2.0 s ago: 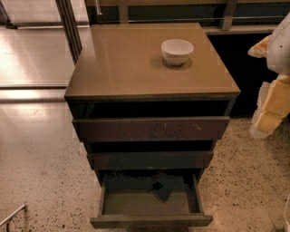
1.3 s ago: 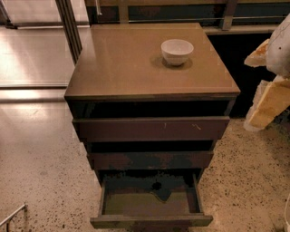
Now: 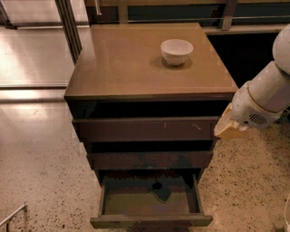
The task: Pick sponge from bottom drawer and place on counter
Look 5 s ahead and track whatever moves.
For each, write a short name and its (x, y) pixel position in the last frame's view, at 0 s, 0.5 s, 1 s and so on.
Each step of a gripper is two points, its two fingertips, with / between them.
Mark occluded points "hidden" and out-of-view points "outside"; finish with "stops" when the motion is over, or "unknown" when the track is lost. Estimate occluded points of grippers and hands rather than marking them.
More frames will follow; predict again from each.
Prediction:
robot gripper with yellow fingers: (216, 131)/(215, 135) (212, 138)/(211, 141) (205, 154)/(204, 156) (193, 162)/(192, 165) (189, 170)/(188, 173) (188, 178)/(188, 180) (188, 185)/(188, 187) (187, 190)/(186, 192) (186, 194)/(185, 197) (179, 196)/(179, 200) (171, 198)/(171, 202)

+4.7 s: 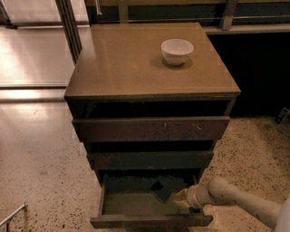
robot gripper with yellow fingers: (174, 197)/(174, 202) (169, 199)/(169, 202) (167, 199)/(167, 202) (166, 197)/(166, 200) (164, 194)/(164, 197) (170, 184)/(162, 204) (172, 181)/(161, 206) (170, 181)/(160, 204) (168, 182)/(160, 203) (166, 184)/(161, 201) (164, 185)/(161, 200)

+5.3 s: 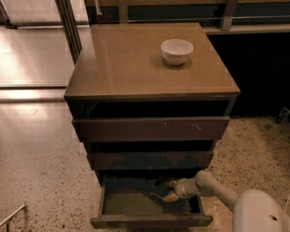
green and yellow sponge: (162, 191) (164, 190) (164, 190) (166, 186) (169, 179) (169, 178) (169, 178) (169, 172) (169, 166) (168, 161) (166, 147)
robot gripper with yellow fingers: (166, 184)/(163, 199) (167, 183)/(167, 199) (166, 183)/(166, 199) (168, 177)/(169, 195) (172, 169)/(173, 188) (172, 168)/(173, 188) (172, 167)/(174, 188) (173, 161)/(175, 183) (174, 155)/(176, 178) (173, 150)/(176, 173) (172, 135)/(175, 160)

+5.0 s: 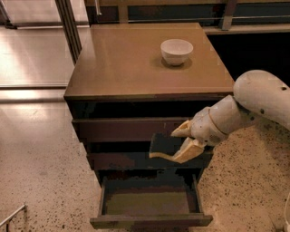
green and yellow sponge: (166, 147) (167, 128) (167, 125) (164, 114) (162, 96) (159, 82) (156, 76) (155, 75) (152, 73) (150, 71) (149, 72)
robot gripper with yellow fingers: (172, 135)/(175, 160) (172, 115)/(176, 143) (172, 111)/(176, 140) (171, 101)/(173, 128) (170, 84)/(169, 109) (168, 72)/(165, 94) (164, 66)/(161, 88) (164, 66)/(159, 87) (161, 64)/(157, 85) (158, 62)/(154, 82) (158, 59)/(153, 84)

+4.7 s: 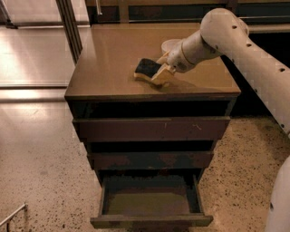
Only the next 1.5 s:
robot gripper with yellow fingers: (157, 62)/(153, 82) (159, 58)/(153, 85) (162, 54)/(152, 88) (167, 48)/(154, 92)

